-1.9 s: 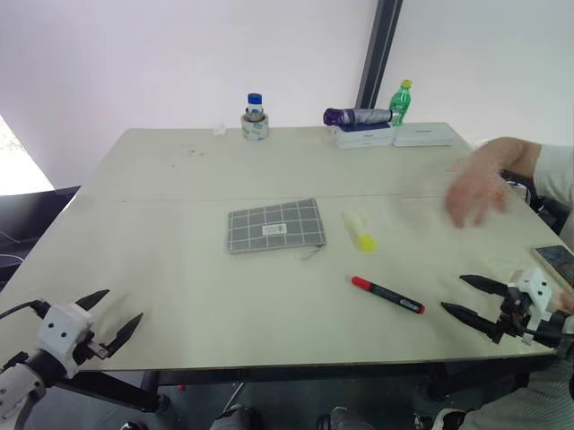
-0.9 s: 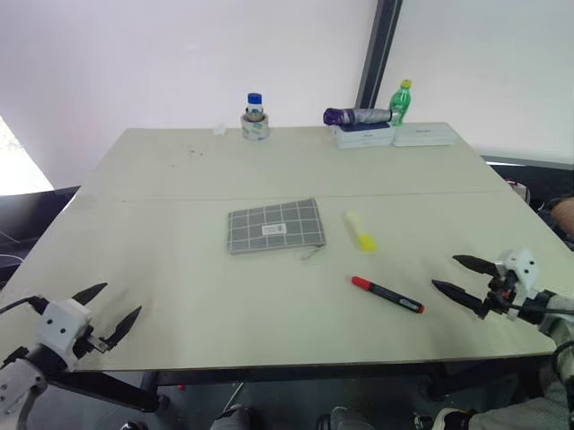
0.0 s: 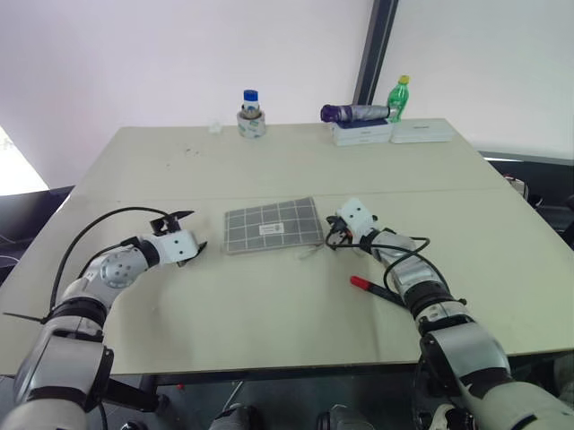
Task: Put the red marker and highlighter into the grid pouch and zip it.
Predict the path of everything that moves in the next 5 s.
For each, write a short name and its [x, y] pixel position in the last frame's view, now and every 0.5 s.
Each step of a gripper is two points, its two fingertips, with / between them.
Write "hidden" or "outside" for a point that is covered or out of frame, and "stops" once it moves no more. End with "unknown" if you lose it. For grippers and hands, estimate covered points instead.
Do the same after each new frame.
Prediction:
gray grid pouch: [274, 226] [274, 226] [265, 228] [259, 228] [254, 226] [258, 219] [260, 219] [261, 219] [262, 217] [263, 218] [270, 227]
left gripper: [195, 211]/[207, 241] [214, 211]/[216, 246] [228, 217]/[225, 249] [232, 237]/[230, 243] [222, 236]/[222, 244] [226, 232]/[226, 240] [227, 233]/[228, 240] [228, 231]/[229, 239] [229, 230]/[230, 238] [230, 228]/[231, 236] [235, 230]/[237, 237]
right gripper: [326, 222]/[328, 218] [318, 227]/[321, 223] [309, 228]/[312, 224] [305, 224]/[311, 216] [298, 219]/[318, 200] [292, 240]/[312, 231] [304, 239]/[310, 235] [307, 239]/[325, 231] [294, 233]/[312, 226] [286, 233]/[290, 229] [246, 245]/[248, 241]

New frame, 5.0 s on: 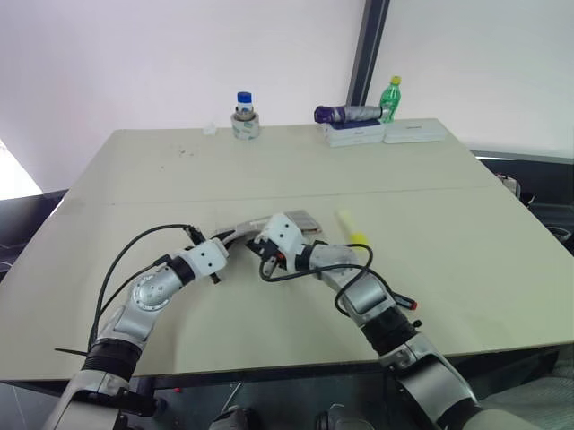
gray grid pouch: [270, 227] [268, 240] [266, 233] [265, 227] [267, 223] [272, 218] [274, 223] [275, 229] [271, 226] [267, 221] [255, 228]
left gripper: [235, 230]/[237, 237] [231, 229]/[235, 236] [231, 232]/[234, 239] [231, 234]/[232, 243] [234, 230]/[236, 239] [240, 228]/[242, 237] [239, 230]/[242, 239] [239, 233]/[242, 241] [237, 231]/[240, 240] [236, 228]/[238, 239] [223, 237]/[226, 247]
right gripper: [246, 245]/[248, 241] [224, 255]/[227, 252] [246, 268]/[250, 253] [267, 280]/[274, 254] [258, 262]/[269, 245] [248, 244]/[264, 236] [240, 244]/[250, 238] [232, 244]/[236, 239] [251, 258]/[258, 243] [276, 277]/[287, 249] [349, 246]/[373, 230]

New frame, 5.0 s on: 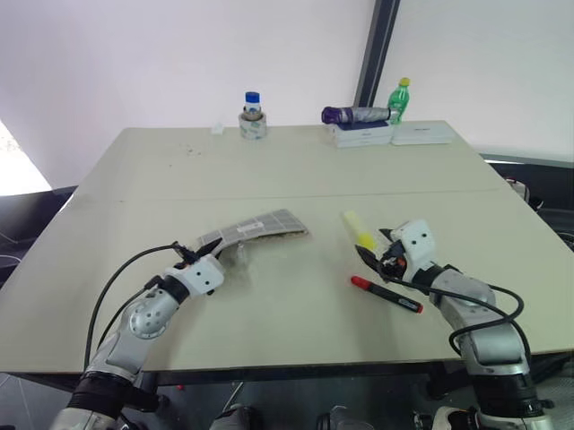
gray grid pouch: [254, 229] [254, 229] [254, 227] [256, 221] [257, 221] [259, 224] [272, 231] [274, 241] stops
yellow highlighter: [360, 231] [360, 231] [328, 227] [308, 241] [303, 244] [306, 244] [298, 241] [284, 247] [280, 247] [279, 246] hidden
left gripper: [222, 237]/[225, 247] [222, 238]/[225, 248] [222, 236]/[224, 246] [225, 233]/[227, 242] [227, 234]/[229, 243] [228, 235]/[229, 244] [243, 242]/[242, 253] [252, 248]/[251, 258] [249, 248]/[248, 258] [244, 247]/[244, 257] [243, 246]/[244, 256]
right gripper: [354, 245]/[378, 229] [353, 243]/[368, 233] [329, 240]/[341, 228] [312, 254]/[322, 240] [307, 257]/[317, 243] [311, 257]/[320, 243] [303, 253]/[307, 237] [280, 256]/[284, 243] [302, 268]/[309, 248] [341, 284]/[354, 254] [376, 305]/[393, 275]

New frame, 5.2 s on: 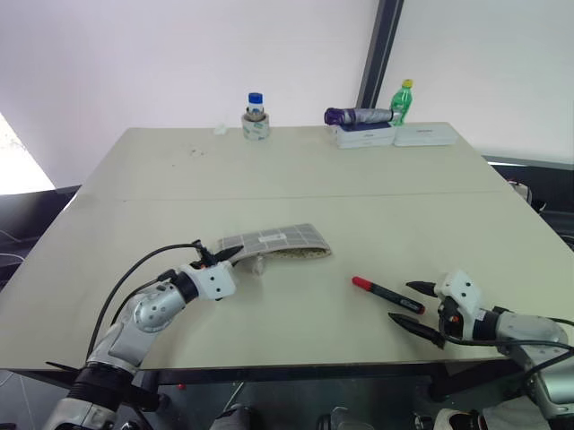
gray grid pouch: [275, 243] [277, 243] [281, 243] [285, 244] [285, 245] [286, 245] [292, 246] [294, 248] [298, 251] [312, 254] [310, 258]
black marker with red cap: [387, 295] [357, 283] [317, 263] [287, 251] [280, 249] [280, 248] [286, 248] hidden hidden hidden hidden
left gripper: [244, 245]/[244, 255] [246, 245]/[246, 254] [252, 246]/[251, 256] [257, 248]/[256, 258] [256, 248]/[255, 258] [255, 248]/[254, 258] [262, 245]/[260, 255] [263, 247]/[261, 257] [261, 253]/[262, 266] [241, 252]/[253, 277] [197, 257]/[218, 289]
right gripper: [387, 314]/[405, 284] [362, 295]/[368, 284] [321, 273]/[326, 262] [288, 259]/[293, 250] [290, 262]/[298, 242] [308, 270]/[318, 238] [278, 302]/[292, 279] [264, 275]/[279, 264] [313, 278]/[316, 273] [361, 275]/[366, 262] [386, 288]/[395, 257]

